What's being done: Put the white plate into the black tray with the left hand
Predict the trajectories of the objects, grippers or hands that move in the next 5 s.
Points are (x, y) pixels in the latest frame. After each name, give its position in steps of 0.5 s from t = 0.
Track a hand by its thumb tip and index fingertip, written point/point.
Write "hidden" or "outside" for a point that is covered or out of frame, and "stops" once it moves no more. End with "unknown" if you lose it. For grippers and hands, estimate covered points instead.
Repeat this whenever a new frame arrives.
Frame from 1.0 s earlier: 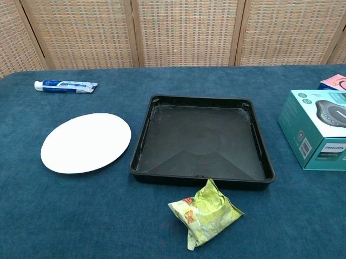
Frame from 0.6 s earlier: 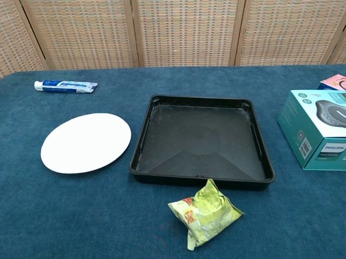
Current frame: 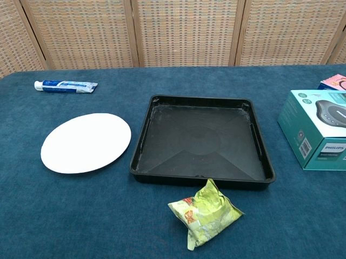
white plate: (86, 143) (86, 143) (86, 143) (86, 143) (86, 143) (86, 143) (86, 143) (91, 137) (95, 122) (112, 83) (148, 90)
left robot hand: outside outside (15, 157)/(21, 135) (34, 161)/(39, 148) (40, 172)/(45, 159) (50, 171)/(54, 161) (55, 169)/(58, 160) (59, 158)/(62, 154) (61, 136)/(63, 134) (72, 94)/(74, 90) (113, 93)/(114, 91)

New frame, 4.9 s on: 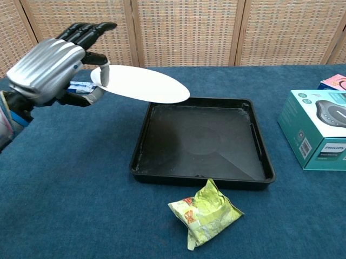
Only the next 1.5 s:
white plate: (140, 84) (182, 112) (206, 130) (202, 138)
left robot hand: (104, 89)/(105, 86) (151, 113)/(152, 111) (173, 132)/(181, 119) (159, 143)/(194, 85)

